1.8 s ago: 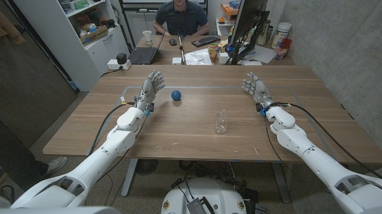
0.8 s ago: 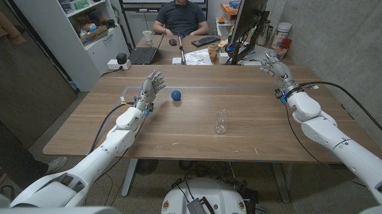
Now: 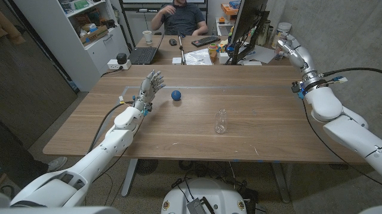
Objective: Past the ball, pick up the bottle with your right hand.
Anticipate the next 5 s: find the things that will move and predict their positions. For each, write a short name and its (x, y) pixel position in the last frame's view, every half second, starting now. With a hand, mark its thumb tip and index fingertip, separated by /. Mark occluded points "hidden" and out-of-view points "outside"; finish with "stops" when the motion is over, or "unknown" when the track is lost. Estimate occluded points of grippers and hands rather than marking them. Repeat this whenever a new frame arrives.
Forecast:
left robot hand: (153, 70)/(161, 71) (156, 68)/(162, 69) (155, 65)/(162, 66) (154, 62)/(162, 64) (154, 61)/(161, 63) (155, 58)/(162, 61) (155, 50)/(162, 52) (155, 47)/(162, 49) (155, 45)/(162, 48) stops
right robot hand: (278, 41)/(282, 34) (284, 37)/(290, 24) (273, 42)/(284, 23) (261, 46)/(276, 23) (245, 52)/(261, 25) (237, 55)/(251, 28) (230, 60)/(241, 35) (223, 67)/(230, 44) (217, 74)/(223, 53) (213, 82)/(218, 63) (211, 91)/(214, 73)

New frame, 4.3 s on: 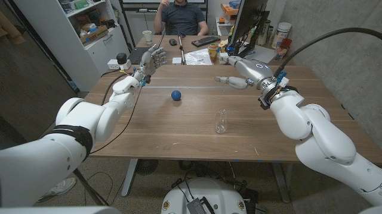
left robot hand: (156, 44)/(163, 48) (156, 43)/(163, 46) (156, 41)/(164, 45) (156, 40)/(164, 42) stops
right robot hand: (214, 78)/(219, 59) (212, 87)/(215, 69) (209, 96)/(212, 79) (208, 104)/(210, 88) (209, 111)/(208, 95) (210, 115)/(208, 99) (212, 117)/(207, 103) (214, 120)/(207, 107) (216, 122)/(207, 110) (217, 123)/(208, 115) (216, 122)/(210, 117)

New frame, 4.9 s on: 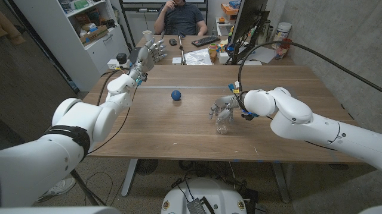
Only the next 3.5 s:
clear plastic bottle: (222, 121) (224, 116) (226, 111) (227, 105) (232, 94) (236, 83) (241, 70) (244, 62)
left robot hand: (153, 37)/(164, 40) (154, 36)/(164, 40) (154, 35)/(164, 39) (155, 34)/(164, 39) (154, 32)/(163, 36) (153, 30)/(162, 34) stops
right robot hand: (216, 122)/(210, 118) (218, 118)/(212, 113) (219, 113)/(214, 107) (221, 108)/(216, 102) (225, 98)/(220, 91) (229, 87)/(224, 80) (235, 73)/(230, 66) (238, 65)/(234, 57)

